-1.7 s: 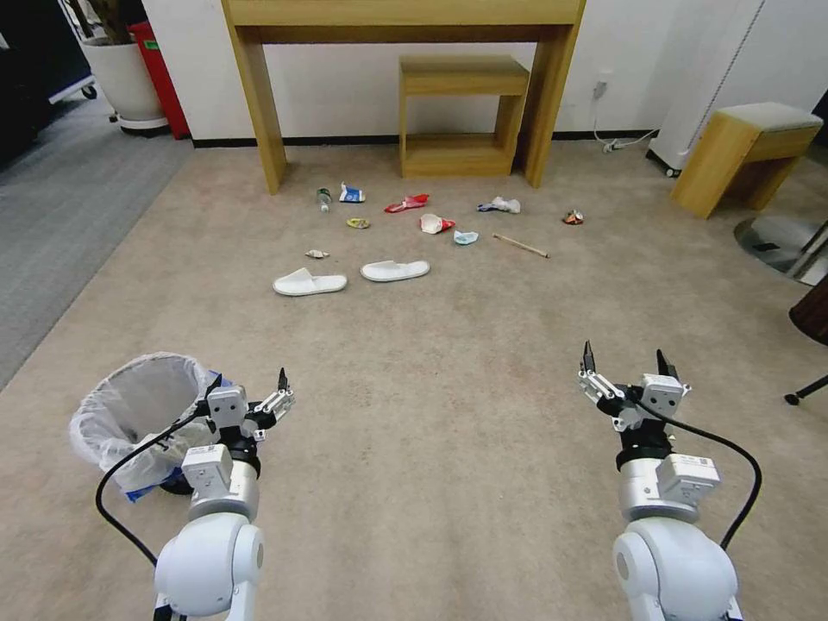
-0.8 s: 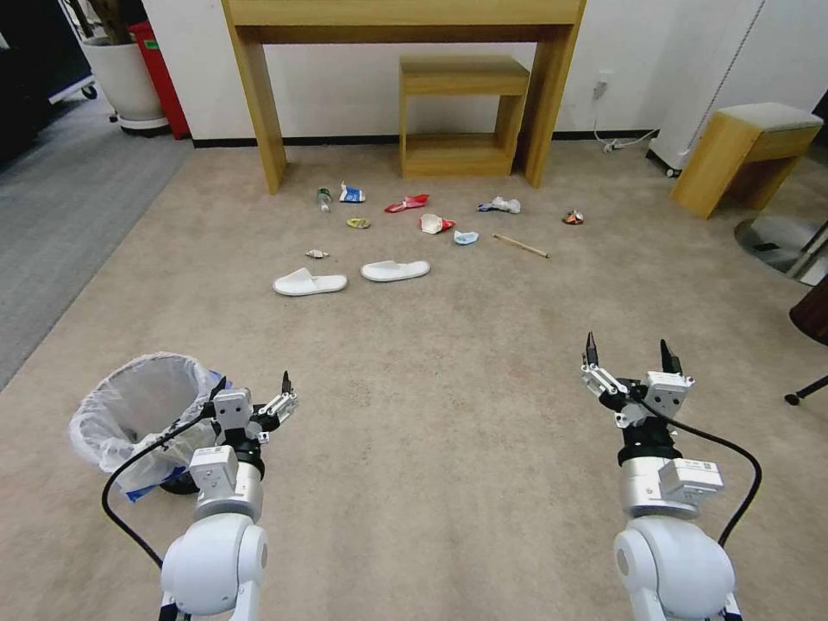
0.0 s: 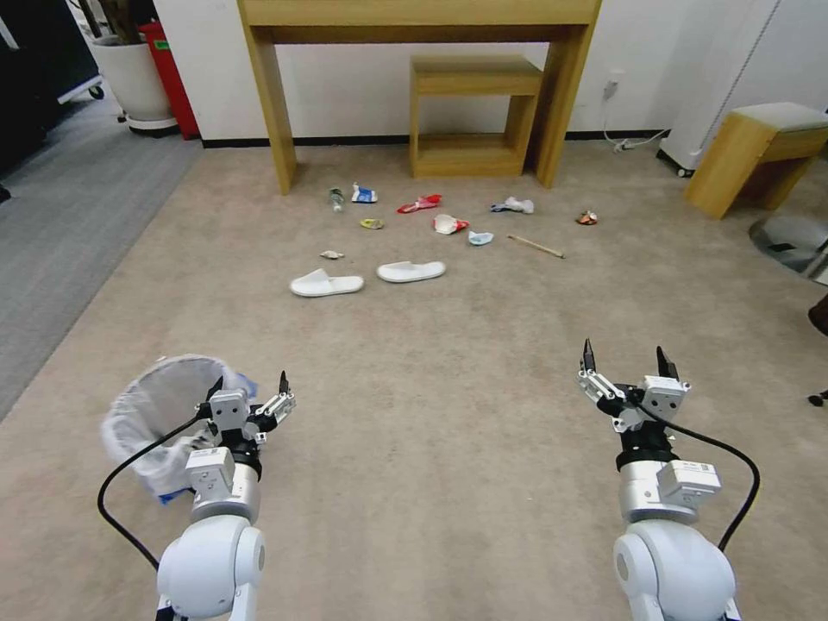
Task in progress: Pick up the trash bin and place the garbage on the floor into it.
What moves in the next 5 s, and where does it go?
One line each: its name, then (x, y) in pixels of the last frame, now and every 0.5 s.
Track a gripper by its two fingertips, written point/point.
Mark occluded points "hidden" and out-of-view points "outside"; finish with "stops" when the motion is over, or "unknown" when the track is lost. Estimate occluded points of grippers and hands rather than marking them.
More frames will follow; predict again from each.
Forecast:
trash bin with white liner: (181, 426) (240, 425) (299, 425) (322, 425) (321, 454) (321, 477) (318, 480) stops
white slipper: (326, 285) (358, 284) (391, 284) (404, 284) (404, 295) (405, 304) stops
robot's left gripper: (224, 384)/(287, 377) (225, 396)/(287, 388) (221, 398)/(282, 390) (221, 401)/(282, 393) (223, 403)/(285, 395) (219, 408)/(280, 400) (223, 453)/(282, 443) (225, 480)/(280, 469) (229, 483)/(280, 472) (248, 483)/(270, 478) (258, 475)/(258, 475)

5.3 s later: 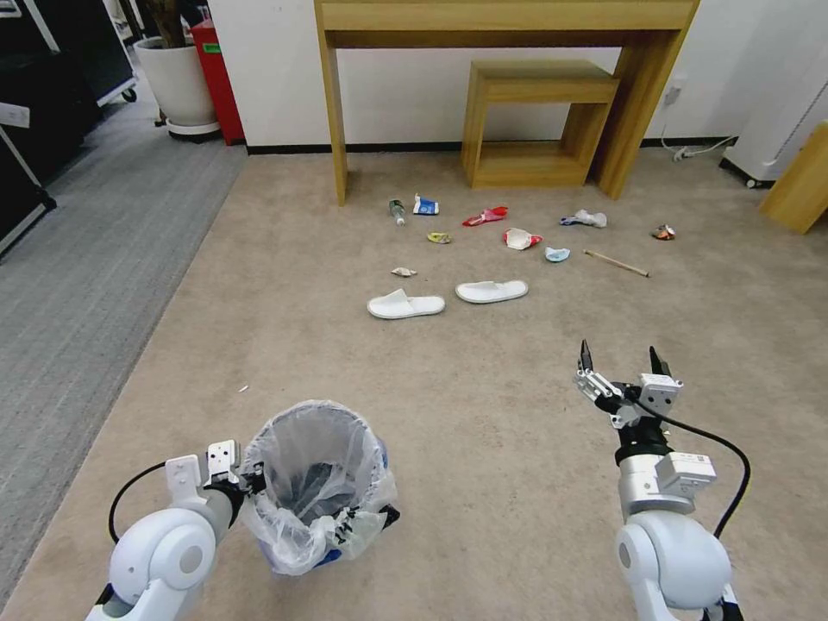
white slipper: (405, 305) (405, 305) (405, 305) (405, 308) (405, 320) (405, 338) (405, 362) (404, 392) (404, 411) (405, 423) (409, 423)
robot's left gripper: (263, 465)/(263, 465) (265, 448)/(265, 448) (266, 452)/(266, 452) (263, 453)/(264, 453) (263, 454)/(264, 454) (263, 455)/(263, 454) (262, 454)/(262, 454) (262, 454)/(263, 454) (256, 452)/(256, 452) stops

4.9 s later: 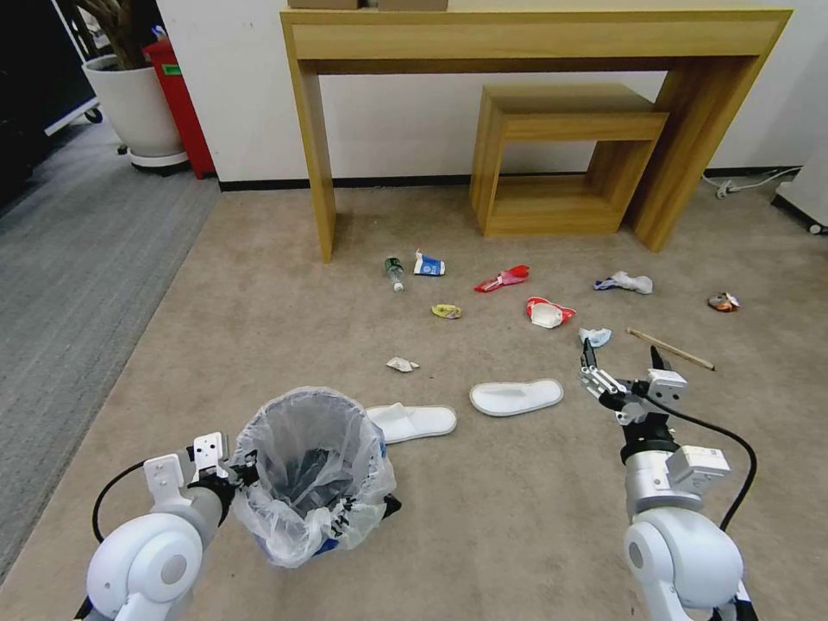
white slipper: (405, 423) (428, 423) (439, 423) (440, 443) (441, 461) stops
robot's left gripper: (256, 455)/(256, 455) (256, 457)/(256, 457) (256, 458)/(257, 458) (257, 458)/(257, 458) (257, 457)/(257, 457) (257, 457)/(258, 457) (259, 463)/(259, 463) (258, 469)/(258, 469) stops
robot's right gripper: (655, 349)/(588, 340) (654, 348)/(587, 340) (657, 347)/(589, 340) (659, 349)/(591, 342) (655, 349)/(588, 341) (642, 354)/(579, 342) (577, 399)/(533, 373) (514, 457)/(475, 429) (487, 466)/(448, 442) (475, 456)/(436, 434) (460, 461)/(422, 441)

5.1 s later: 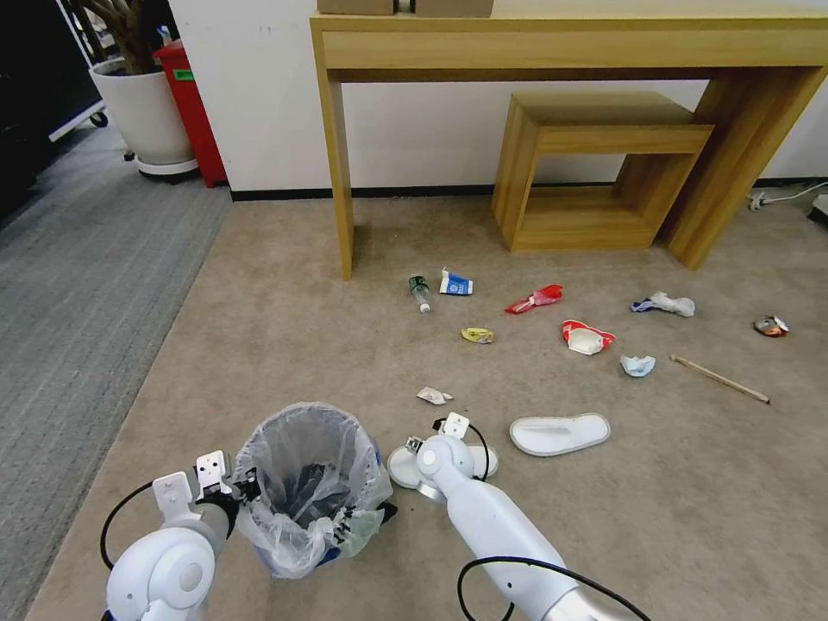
trash bin with white liner: (313, 488) (315, 486) (318, 485) (321, 486) (322, 486) (324, 486) (333, 482) (339, 479) (341, 476) (343, 473) (344, 470)
white slipper: (441, 464) (441, 464) (438, 466) (439, 468) (443, 463) (450, 424) (464, 352) (410, 315) (378, 333) (345, 351) (327, 375)
robot's left gripper: (255, 473)/(255, 473) (258, 470)/(258, 470) (263, 469)/(263, 469) (265, 471)/(265, 471) (265, 474)/(265, 474) (266, 474)/(267, 474) (278, 471)/(278, 470) (282, 465)/(282, 465) (284, 461)/(284, 460) stops
robot's right gripper: (458, 460)/(419, 441) (450, 459)/(418, 444) (440, 461)/(428, 456) (439, 467)/(439, 467) (445, 456)/(445, 456) (446, 410)/(446, 410) (473, 344)/(473, 344) (407, 308)/(407, 308) (361, 349)/(361, 350) (342, 363)/(341, 363) (320, 387)/(320, 387)

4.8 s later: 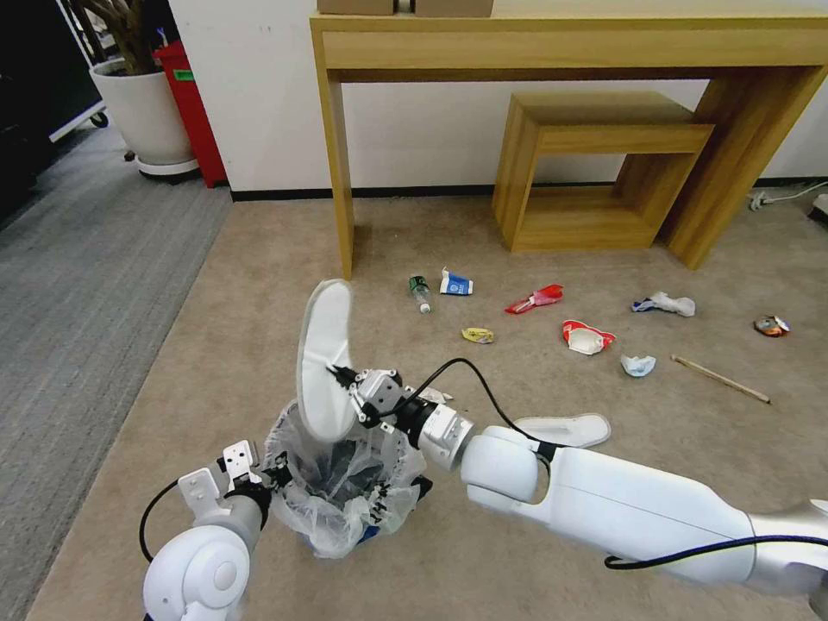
white slipper: (326, 362) (329, 395) (331, 428) (334, 461) (334, 463) (332, 467) (333, 466) (334, 465) (329, 463) stops
robot's right gripper: (326, 373)/(326, 374) (315, 392)/(315, 392) (314, 401)/(313, 402) (322, 397)/(313, 422) (354, 342)/(317, 389) (483, 278)/(429, 292) (596, 288)/(537, 289) (651, 317)/(589, 310) (677, 342)/(608, 328) (685, 367)/(614, 349) (672, 369)/(609, 355)

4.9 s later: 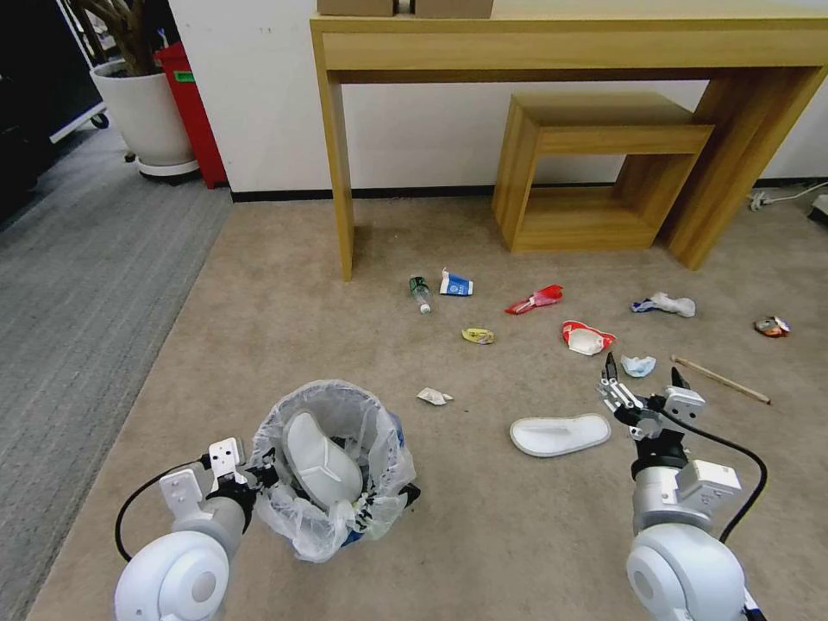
trash bin with white liner: (334, 468) (336, 470) (335, 471) (334, 471) (333, 472) (325, 472) (298, 466) (280, 462) (268, 460) (264, 461) (271, 463)
white slipper: (323, 462) (325, 464) (325, 464) (323, 464) (322, 465) (314, 465) (288, 460) (272, 457) (261, 456) (257, 457) (263, 459)
robot's left gripper: (274, 453)/(274, 453) (275, 457)/(275, 457) (276, 458)/(276, 458) (275, 457)/(275, 457) (271, 459)/(272, 459) (268, 461)/(268, 461) (240, 457)/(240, 457) (210, 452)/(210, 452) (205, 452)/(205, 452) (205, 455)/(205, 455) (211, 457)/(212, 457)
robot's right gripper: (675, 370)/(611, 355) (670, 368)/(609, 354) (673, 367)/(606, 351) (674, 366)/(607, 349) (673, 364)/(605, 348) (666, 366)/(599, 352) (665, 365)/(597, 351) (666, 365)/(598, 351) (665, 367)/(599, 352) (644, 392)/(586, 371) (631, 477)/(585, 441)

